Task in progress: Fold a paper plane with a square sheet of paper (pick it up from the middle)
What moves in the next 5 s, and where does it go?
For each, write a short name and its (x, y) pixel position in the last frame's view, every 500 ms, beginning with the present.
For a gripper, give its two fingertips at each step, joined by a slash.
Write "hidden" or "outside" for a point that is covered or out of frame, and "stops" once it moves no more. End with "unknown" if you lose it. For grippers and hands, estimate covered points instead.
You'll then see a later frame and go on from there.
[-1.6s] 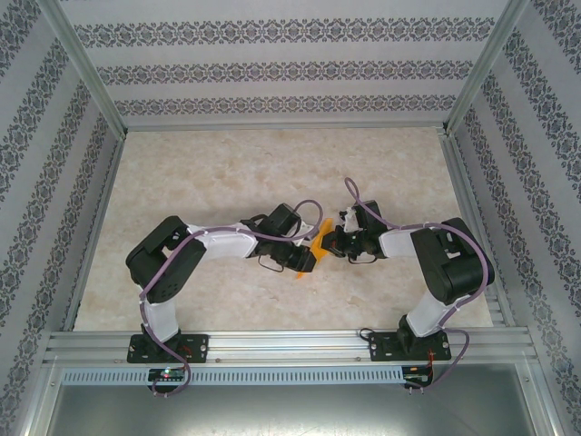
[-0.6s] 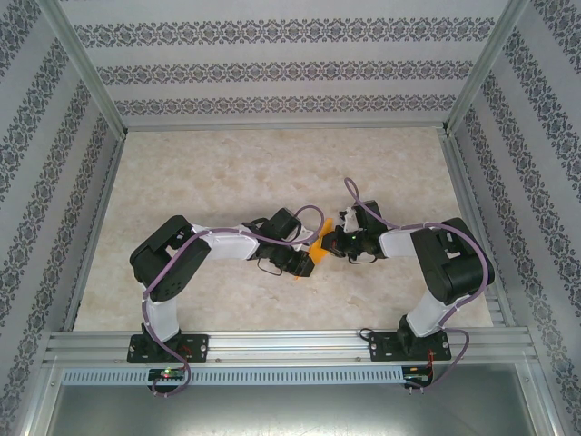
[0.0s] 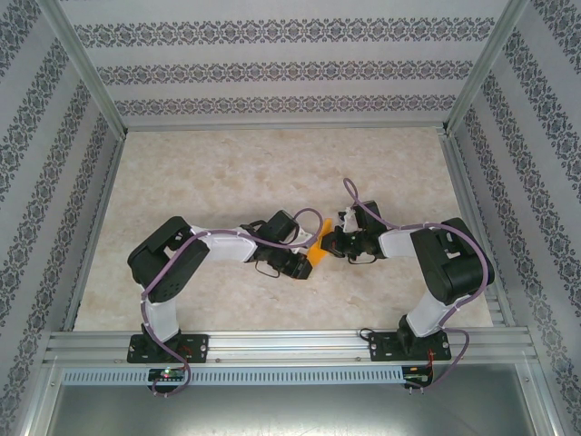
robot's left gripper: (307, 275)/(310, 276) (300, 281)/(303, 282) (292, 283)/(295, 284) (310, 265)/(313, 267) (309, 268)/(311, 269) (302, 271)/(305, 271) (308, 262)/(310, 262) stops
robot's right gripper: (320, 247)/(320, 247) (320, 248)/(320, 248) (320, 247)/(320, 247) (319, 248)/(319, 248) (319, 248)/(319, 248) (319, 248)/(319, 248) (318, 247)/(318, 247) (319, 247)/(319, 247) (319, 237)/(319, 237) (306, 246)/(306, 246) (307, 245)/(307, 245)

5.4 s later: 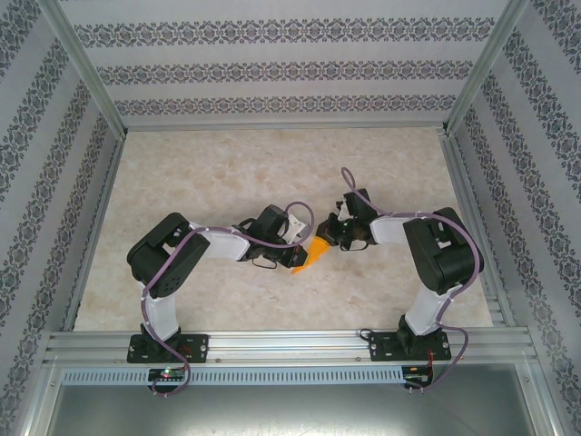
robot's left gripper: (305, 260)/(306, 260) (305, 259)/(306, 259) (305, 259)/(306, 260) (306, 259)/(306, 260) (306, 259)/(307, 260) (306, 259)/(306, 260) (305, 259)/(306, 260) (301, 259)/(306, 262) (296, 254)/(304, 260) (292, 257)/(301, 263) (291, 256)/(297, 260)
robot's right gripper: (317, 235)/(317, 235) (320, 231)/(320, 231) (334, 214)/(334, 214) (332, 209)/(332, 209) (317, 229)/(317, 229) (327, 215)/(327, 215) (332, 211)/(332, 211) (342, 200)/(348, 204) (342, 221)/(351, 226) (343, 223)/(353, 229) (343, 226)/(353, 233)

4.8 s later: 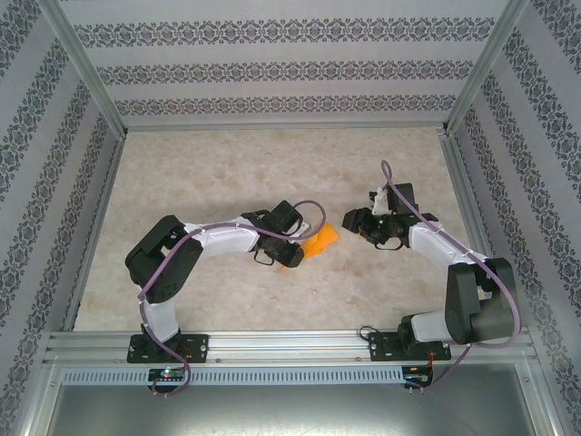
robot's left gripper: (291, 256)/(298, 261) (289, 255)/(296, 260) (291, 253)/(295, 256) (294, 255)/(295, 255) (291, 253)/(292, 253) stops
robot's right gripper: (343, 224)/(353, 230) (342, 226)/(352, 232) (340, 226)/(350, 232) (328, 233)/(337, 240) (312, 240)/(322, 250) (303, 239)/(314, 249) (299, 240)/(309, 251) (298, 241)/(309, 251) (300, 243)/(312, 253) (295, 240)/(306, 250) (296, 241)/(303, 248)

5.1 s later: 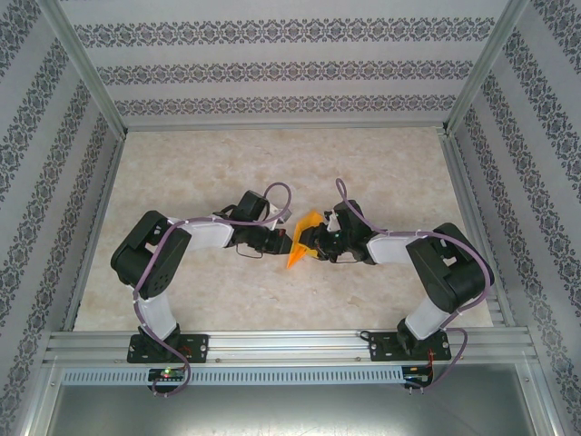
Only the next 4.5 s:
orange paper plane: (306, 236) (306, 235) (306, 230) (306, 225) (302, 243) (296, 251) (293, 252) (291, 251) (292, 247) (292, 246)
robot's left gripper: (293, 250)/(293, 250) (294, 248)/(294, 248) (294, 247)/(295, 247) (281, 242)/(289, 243) (266, 253)/(277, 253) (266, 254)/(277, 254) (265, 256)/(276, 256) (265, 256)/(275, 255) (249, 230)/(267, 232) (200, 200)/(231, 204)
robot's right gripper: (297, 243)/(303, 248) (300, 247)/(302, 249) (298, 248)/(299, 249) (308, 243)/(308, 243) (306, 262)/(310, 261) (303, 266)/(306, 266) (297, 266)/(300, 265) (296, 265)/(300, 264) (294, 248)/(308, 246) (334, 210)/(358, 208)

